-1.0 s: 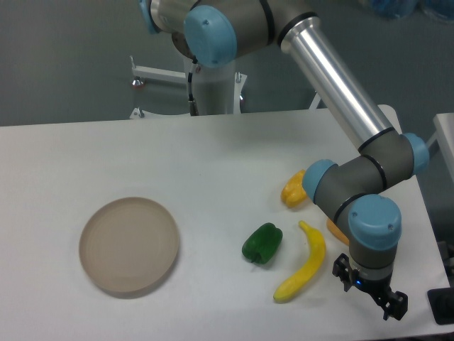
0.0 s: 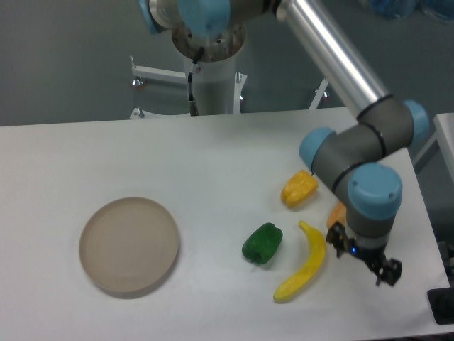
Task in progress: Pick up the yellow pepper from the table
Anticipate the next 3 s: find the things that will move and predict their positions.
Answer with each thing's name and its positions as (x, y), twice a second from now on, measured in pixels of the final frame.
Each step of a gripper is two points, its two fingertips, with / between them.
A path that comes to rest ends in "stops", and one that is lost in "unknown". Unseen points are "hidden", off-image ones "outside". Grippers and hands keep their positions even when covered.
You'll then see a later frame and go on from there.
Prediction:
gripper: (378, 276)/(342, 250) (353, 214)/(321, 190) (324, 198)/(297, 172) (313, 196)/(289, 170) (310, 194)/(285, 169) (306, 190)/(290, 174) (318, 192)/(303, 178)

